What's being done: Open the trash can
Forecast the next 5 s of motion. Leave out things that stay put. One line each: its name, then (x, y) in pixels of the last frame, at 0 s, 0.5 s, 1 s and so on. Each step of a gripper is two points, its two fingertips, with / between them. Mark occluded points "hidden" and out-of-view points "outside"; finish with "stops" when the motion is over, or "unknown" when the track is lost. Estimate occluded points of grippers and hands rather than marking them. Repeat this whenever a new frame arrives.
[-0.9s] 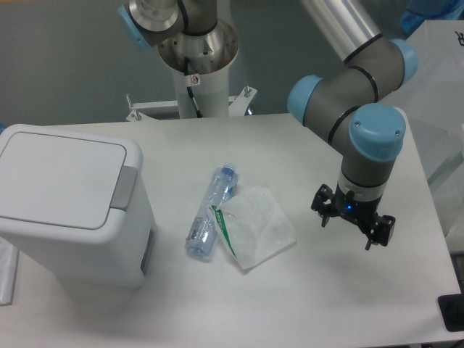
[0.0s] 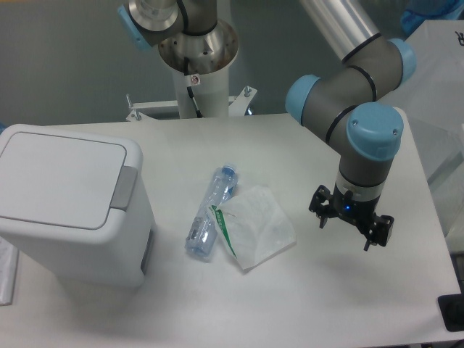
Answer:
white trash can lid: (59, 179) (59, 179) (59, 179) (59, 179) (59, 179) (59, 179) (57, 176) (32, 150) (9, 144) (9, 149) (9, 154)
gripper: (367, 246)/(325, 225) (355, 246)/(311, 229) (331, 255)/(288, 238) (301, 245)/(253, 230) (246, 215)/(198, 193) (196, 214)/(147, 186) (176, 215)/(128, 186) (176, 219)/(130, 191) (176, 219)/(130, 191) (180, 215)/(131, 188) (234, 233)/(182, 212)

